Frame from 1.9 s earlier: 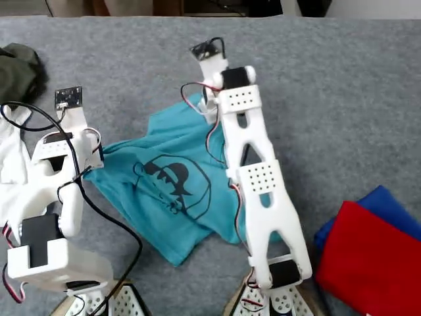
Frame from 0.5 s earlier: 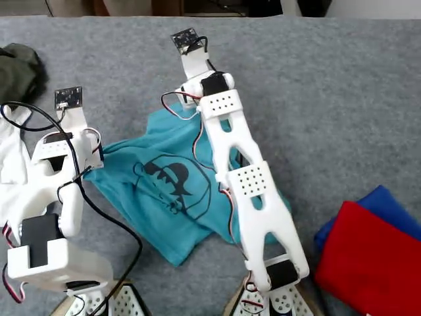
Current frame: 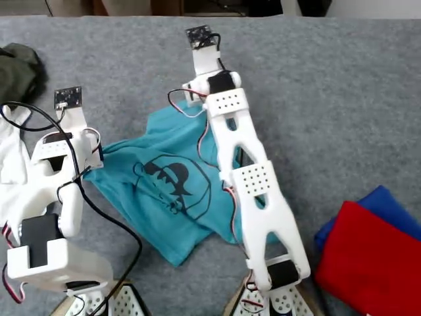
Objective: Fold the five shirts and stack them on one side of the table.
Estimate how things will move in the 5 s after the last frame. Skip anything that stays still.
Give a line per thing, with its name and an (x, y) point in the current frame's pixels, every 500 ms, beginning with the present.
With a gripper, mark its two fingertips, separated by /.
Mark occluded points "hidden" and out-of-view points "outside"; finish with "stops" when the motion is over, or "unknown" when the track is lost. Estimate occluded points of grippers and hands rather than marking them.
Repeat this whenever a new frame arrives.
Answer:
teal printed T-shirt: (188, 183) (188, 183) (188, 185) (188, 178) (186, 146) (155, 156) (150, 183) (159, 190) stops
left gripper: (96, 160)/(99, 157) (96, 160)/(99, 157) (96, 160)/(99, 157) (96, 159)/(98, 156) (83, 124)/(86, 120) (57, 102)/(64, 99) (66, 138)/(72, 135) (69, 181)/(72, 177) (59, 190)/(62, 186) stops
right gripper: (199, 108)/(212, 105) (202, 118)/(211, 115) (207, 131)/(213, 130) (207, 96)/(212, 95) (226, 32)/(234, 30) (283, 2)/(292, 1) (262, 65)/(271, 64) (205, 147)/(212, 145) (205, 169)/(212, 167) (214, 175)/(222, 172) (216, 181)/(224, 178)

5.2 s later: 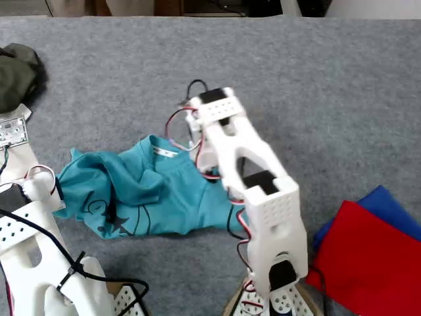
teal printed T-shirt: (157, 190) (157, 190) (167, 196) (177, 201) (181, 204) (182, 204) (182, 203) (181, 197) (180, 187) (180, 183) (180, 183)
left gripper: (57, 192)/(60, 188) (57, 192)/(60, 188) (62, 195)/(66, 191) (78, 197)/(82, 194) (91, 197)/(95, 194) (94, 202)/(98, 199) (95, 204)/(99, 200) (95, 203)/(99, 200) (95, 201)/(99, 197) (95, 191)/(98, 187) (95, 189)/(99, 185)
right gripper: (214, 183)/(224, 180) (209, 180)/(214, 178) (236, 206)/(241, 204) (261, 225)/(267, 224) (251, 217)/(257, 215) (209, 205)/(217, 201) (198, 191)/(206, 187) (199, 156)/(206, 153) (204, 112)/(212, 108) (201, 118)/(214, 112) (201, 142)/(209, 138)

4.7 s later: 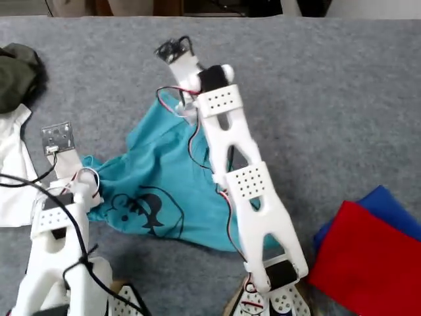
teal printed T-shirt: (180, 183) (180, 183) (185, 188) (188, 191) (188, 191) (188, 191) (188, 191) (186, 187) (181, 173) (176, 141) (189, 120)
left gripper: (95, 190)/(99, 186) (94, 188)/(98, 184) (94, 188)/(98, 184) (94, 188)/(98, 184) (94, 188)/(98, 184) (94, 188)/(98, 184) (94, 188)/(98, 184) (95, 187)/(98, 183) (89, 172)/(93, 168) (64, 119)/(69, 116) (35, 98)/(41, 95)
right gripper: (197, 134)/(209, 128) (203, 147)/(209, 145) (228, 169)/(234, 167) (234, 162)/(243, 159) (206, 144)/(216, 139) (189, 136)/(200, 130) (191, 137)/(199, 133) (193, 119)/(198, 117) (189, 81)/(195, 78) (211, 37)/(218, 33) (300, 22)/(309, 19)

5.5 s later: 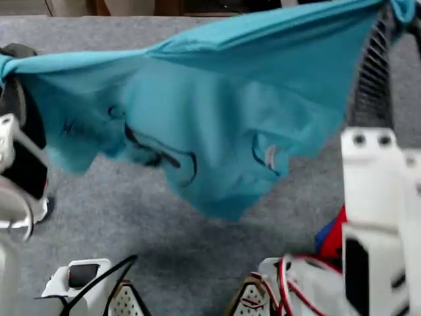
teal printed T-shirt: (203, 99) (204, 155) (187, 120) (166, 142) (161, 149) (162, 153) (164, 154) (171, 160) (182, 170) (185, 176) (185, 177)
left gripper: (5, 76)/(13, 74) (0, 122)/(1, 120) (36, 104)/(45, 103) (62, 70)/(70, 68) (74, 95)/(80, 92) (84, 130)/(87, 126) (97, 144)/(100, 140) (97, 149)/(101, 145) (94, 160)/(98, 156) (94, 163)/(98, 159) (94, 164)/(98, 161)
right gripper: (389, 7)/(399, 5) (420, 59)/(420, 59) (341, 0)/(366, 0) (290, 15)/(312, 12) (243, 74)/(261, 70) (207, 133)/(220, 130) (214, 151)/(221, 149) (234, 172)/(240, 170) (262, 208)/(268, 206) (277, 197)/(287, 194) (235, 155)/(247, 151)

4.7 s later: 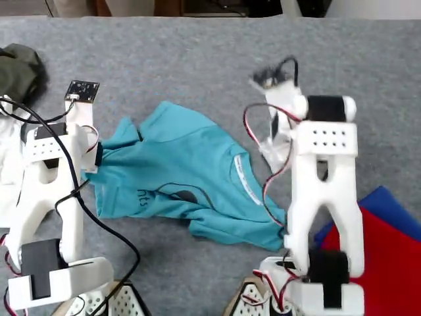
right gripper: (282, 181)/(294, 177) (204, 138)/(216, 133) (201, 152)/(211, 149) (212, 174)/(219, 172) (207, 168)/(215, 165) (204, 142)/(214, 138) (196, 142)/(206, 137) (185, 149)/(195, 144) (168, 154)/(175, 150) (185, 134)/(191, 130) (189, 142)/(199, 136)

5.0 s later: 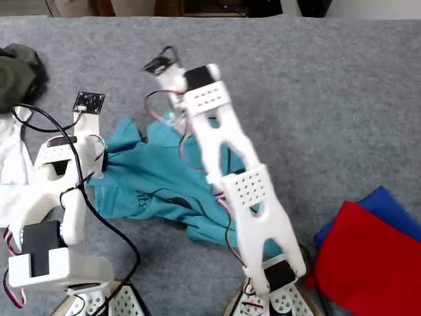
teal printed T-shirt: (184, 181) (181, 181) (178, 181) (176, 181) stops
left gripper: (98, 169)/(102, 165) (90, 164)/(94, 161) (86, 162)/(90, 159) (82, 161)/(86, 157) stops
right gripper: (189, 142)/(199, 136) (168, 160)/(177, 155) (166, 158)/(173, 154) (169, 142)/(177, 138) (178, 132)/(188, 127) (177, 141)/(187, 137) (165, 139)/(173, 135) (158, 133)/(165, 129) (178, 117)/(186, 113) (178, 126)/(189, 123) (165, 136)/(176, 132)

